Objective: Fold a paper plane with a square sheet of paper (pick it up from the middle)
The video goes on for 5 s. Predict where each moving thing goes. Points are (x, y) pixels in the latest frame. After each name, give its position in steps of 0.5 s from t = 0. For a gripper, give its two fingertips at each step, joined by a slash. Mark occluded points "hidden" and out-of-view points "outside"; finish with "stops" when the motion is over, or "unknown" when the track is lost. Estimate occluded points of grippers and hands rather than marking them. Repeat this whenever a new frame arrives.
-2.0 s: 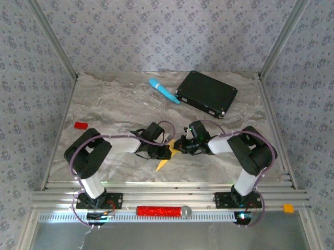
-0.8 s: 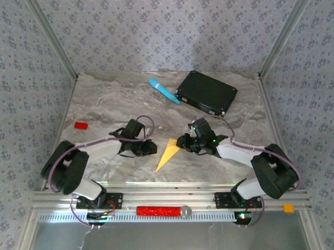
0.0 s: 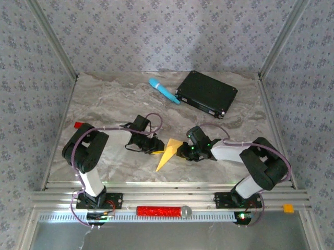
yellow folded paper plane: (169, 152) (170, 152) (168, 147) (162, 148) (161, 150) stops
robot's left gripper: (162, 152)/(165, 151) (167, 152)/(169, 151) (166, 146)/(166, 146) (160, 145)/(160, 145) (156, 147)/(159, 147) (154, 151)/(160, 152) (156, 153)/(162, 153) (155, 155)/(161, 156) (156, 156)/(162, 157) stops
robot's right gripper: (177, 155)/(179, 156) (177, 155)/(179, 156) (175, 148)/(180, 151) (166, 142)/(171, 146) (166, 148)/(168, 149) stops

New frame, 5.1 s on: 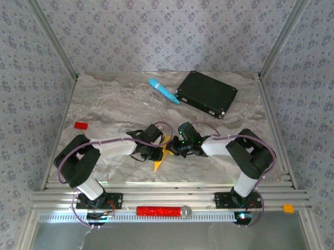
yellow folded paper plane: (161, 152) (157, 148) (157, 145) (157, 144) (158, 144) (158, 144) (157, 143) (154, 143) stops
robot's left gripper: (158, 157)/(160, 158) (156, 153)/(156, 153) (155, 148)/(155, 148) (154, 149)/(155, 149) (153, 149)/(157, 149) (152, 149)/(158, 149) (150, 147)/(158, 147) (140, 141)/(150, 140) (103, 141)/(121, 135) (81, 138)/(99, 129) (81, 132)/(100, 125)
robot's right gripper: (166, 149)/(167, 150) (172, 145)/(175, 147) (186, 149)/(189, 151) (187, 150)/(190, 153) (187, 151)/(190, 153) (187, 151)/(190, 153) (194, 145)/(199, 149) (221, 133)/(232, 140) (229, 128)/(245, 132) (222, 123)/(236, 123) (221, 122)/(238, 122)

